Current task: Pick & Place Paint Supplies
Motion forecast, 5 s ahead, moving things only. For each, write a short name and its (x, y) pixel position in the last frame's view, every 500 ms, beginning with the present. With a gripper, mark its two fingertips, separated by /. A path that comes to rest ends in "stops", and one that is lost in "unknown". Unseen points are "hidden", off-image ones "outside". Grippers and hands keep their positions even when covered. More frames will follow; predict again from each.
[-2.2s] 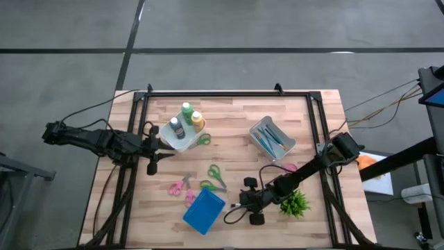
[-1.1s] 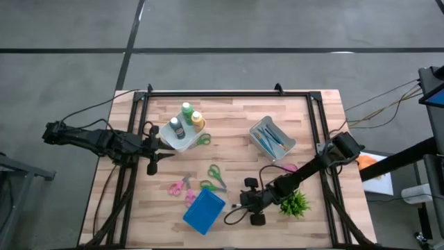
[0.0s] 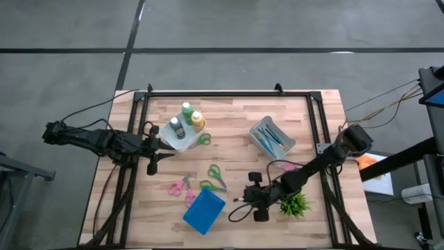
paintbrush: (257, 201) (261, 183) (265, 164) (268, 153) (270, 148) (272, 143) (272, 141) (271, 141) hidden hidden (271, 141)
robot's right gripper: (243, 201)/(243, 198) (250, 174)/(251, 172) (269, 145)/(270, 143) (273, 139)/(275, 138) (272, 139)/(273, 138) (270, 142)/(271, 141) (266, 141)/(267, 140) (265, 141)/(267, 139) (260, 139)/(264, 135) (248, 131)/(250, 124) (244, 134)/(245, 127)

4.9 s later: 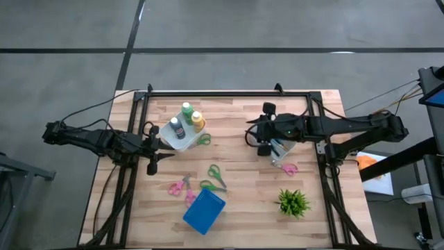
robot's left gripper: (175, 149)/(175, 155) (175, 149)/(175, 155) (175, 149)/(175, 155) (175, 149)/(175, 155) (178, 147)/(178, 151) (174, 161)/(176, 163) (169, 177)/(173, 179) (167, 182)/(170, 185) (168, 183)/(172, 186) (168, 184)/(172, 186) (171, 186)/(171, 186)
robot's right gripper: (245, 130)/(246, 123) (243, 138)/(244, 131) stops

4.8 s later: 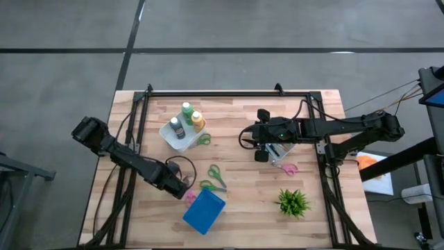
pink scissors: (179, 186) (180, 186) (181, 184) (188, 186) (200, 205) (202, 212) stops
robot's left gripper: (169, 185)/(172, 186) (171, 186)/(171, 186) (172, 184)/(172, 184) (183, 186)/(183, 186) (195, 206)/(195, 206) (196, 215)/(196, 215) (194, 214)/(194, 214) (193, 213)/(193, 214) (192, 213)/(196, 215) (192, 207)/(196, 209) (185, 191)/(188, 194)

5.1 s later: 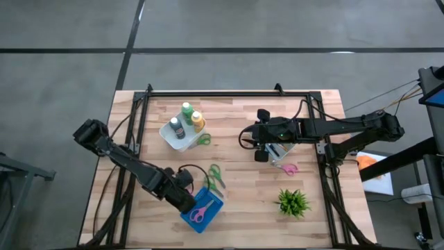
robot's left gripper: (185, 190)/(188, 194) (182, 181)/(184, 185) (179, 194)/(183, 197) (178, 195)/(182, 197) (182, 196)/(185, 198) (184, 196)/(188, 197) (185, 197)/(189, 199) (191, 196)/(195, 197) (184, 198)/(188, 199) (180, 198)/(184, 200) (175, 205)/(179, 207)

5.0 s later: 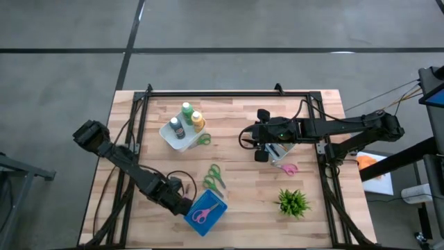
pink scissors: (185, 197) (185, 197) (185, 197) (185, 197) (185, 196) (186, 193) (193, 199) (202, 209) (205, 215) stops
robot's left gripper: (175, 205)/(179, 207) (175, 204)/(179, 205) (175, 202)/(179, 204) (177, 203)/(178, 203) (178, 202)/(178, 202) (175, 195)/(175, 195) (188, 202)/(189, 202) (197, 211)/(197, 212) (195, 215)/(195, 215) (194, 212)/(196, 215) (194, 211)/(198, 214)

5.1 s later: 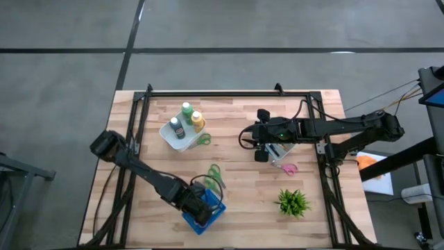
robot's left gripper: (195, 209)/(198, 212) (200, 186)/(203, 190) (209, 164)/(211, 168) (210, 162)/(212, 166) (211, 164)/(213, 168) (213, 162)/(214, 166) (212, 164)/(213, 167) (212, 165)/(212, 165) (211, 165)/(211, 165) (210, 165)/(210, 165) (207, 168)/(207, 168)

